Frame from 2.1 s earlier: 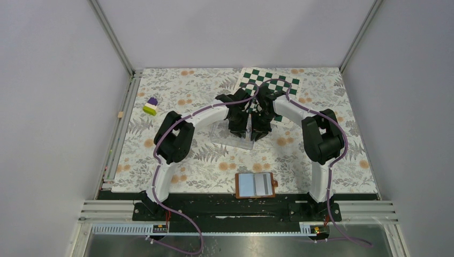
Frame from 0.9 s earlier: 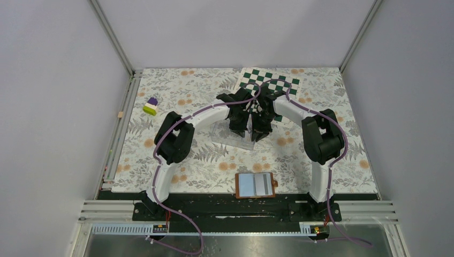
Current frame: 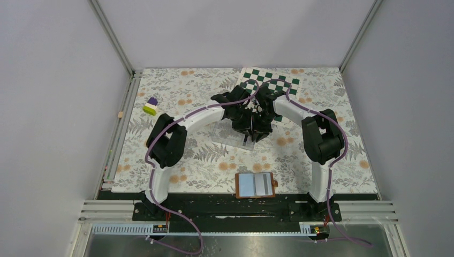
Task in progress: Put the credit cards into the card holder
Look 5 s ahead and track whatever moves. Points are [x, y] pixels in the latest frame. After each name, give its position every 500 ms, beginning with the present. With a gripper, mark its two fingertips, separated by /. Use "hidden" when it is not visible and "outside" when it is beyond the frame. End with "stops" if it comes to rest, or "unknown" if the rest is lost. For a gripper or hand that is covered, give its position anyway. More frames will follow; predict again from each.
silver credit card: [248, 132] [247, 133] [245, 133] [240, 146] [242, 151] [246, 148] [248, 154] [255, 164] [260, 170] [259, 172] [256, 177]
robot's left gripper: [250, 134]/[251, 134] [247, 135]/[248, 135] [249, 138]/[249, 138] [237, 133]/[237, 133] [242, 156]/[243, 156] [247, 152]/[247, 152] [246, 154]/[248, 151] [230, 169]/[235, 166] [234, 179]/[237, 177] stops
robot's right gripper: [253, 141]/[256, 141] [250, 132]/[259, 132] [256, 126]/[267, 127] [262, 144]/[272, 145] [254, 154]/[258, 157] [251, 149]/[252, 151] [252, 150]/[252, 150] [263, 170]/[263, 170] [262, 171]/[262, 171] [260, 171]/[260, 171] [257, 176]/[257, 176]

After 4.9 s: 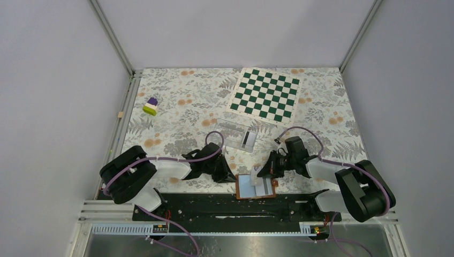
silver credit card: [256, 176] [257, 183] [257, 182] [256, 177] [257, 180] [260, 186] stops
robot's right gripper: [257, 175]/[257, 175] [259, 182]/[259, 182] [258, 181]/[258, 181] [258, 176]/[258, 176] [259, 179]/[259, 179] [261, 186]/[261, 186] stops

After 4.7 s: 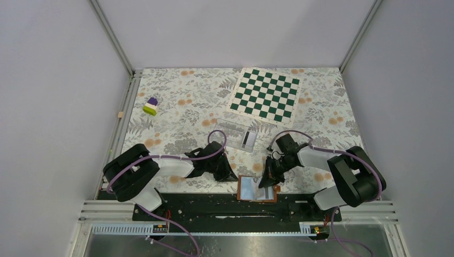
brown card holder with blue sleeves: [258, 189] [258, 188] [258, 185] [253, 177] [249, 171] [250, 170] [251, 170] [252, 170] stops
silver credit card: [260, 188] [261, 187] [261, 186] [255, 177] [251, 170] [251, 170] [252, 170] [254, 170] [256, 171] stops
robot's left gripper: [237, 179]/[237, 179] [237, 179]/[237, 179] [237, 179]/[237, 179] [234, 178]/[235, 178] [231, 175]/[231, 175] [233, 175]/[233, 175] [233, 175]/[233, 175] [233, 176]/[234, 176] [234, 172]/[234, 172] [236, 169]/[236, 169] [234, 167]/[235, 167]
robot's right gripper: [259, 187]/[259, 187] [260, 185]/[260, 185] [261, 184]/[261, 184] [255, 178]/[255, 178] [250, 168]/[250, 168] [251, 168]/[251, 168] [253, 171]/[253, 171] [251, 171]/[251, 171] [254, 171]/[257, 172] [255, 169]/[262, 171] [258, 167]/[262, 168]

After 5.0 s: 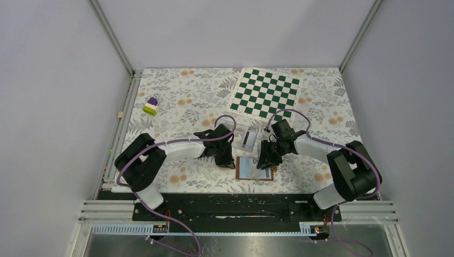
robot's left gripper: [234, 167]/[234, 167] [240, 157]/[245, 156] [237, 161]/[239, 161] [233, 160]/[238, 159] [234, 167]/[239, 166] [235, 164]/[240, 163] [239, 163]/[244, 162] [241, 167]/[245, 165] [243, 167]/[247, 166] [247, 167]/[251, 166] [257, 168]/[262, 166]
robot's right gripper: [258, 167]/[261, 168] [257, 166]/[261, 167] [253, 163]/[257, 164] [250, 165]/[256, 166] [245, 167]/[251, 169] [242, 170]/[251, 172] [251, 172]/[260, 173] [255, 176]/[255, 176] [255, 176]/[255, 176] [257, 175]/[259, 175] [267, 165]/[270, 165]

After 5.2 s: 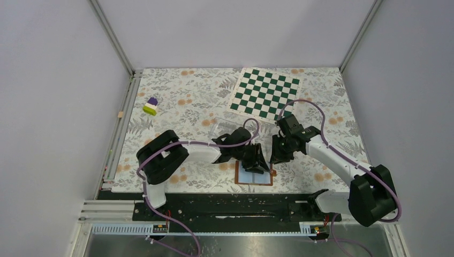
robot's left gripper: [264, 172]/[269, 170] [253, 139]/[257, 137] [239, 127]/[244, 125] [239, 138]/[243, 138] [242, 135]/[243, 135] [238, 136]/[242, 136] [240, 137]/[241, 136] [240, 136]/[240, 136] [242, 133]/[242, 133] [244, 134]/[244, 134] [234, 139]/[238, 139]
robot's right gripper: [271, 162]/[273, 162] [258, 148]/[265, 149] [247, 138]/[255, 139] [250, 141]/[253, 142] stops

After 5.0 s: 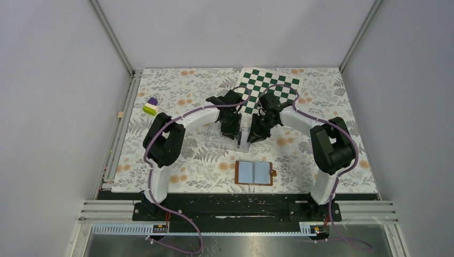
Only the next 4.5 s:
robot's left gripper: [234, 139]/[238, 139] [237, 139]/[239, 139] [238, 139]/[239, 139] [240, 136]/[240, 136] [245, 134]/[246, 134] [243, 135]/[245, 135] [231, 136]/[235, 136] [234, 137]/[237, 137] [238, 137]/[239, 137] [239, 137]/[239, 137]

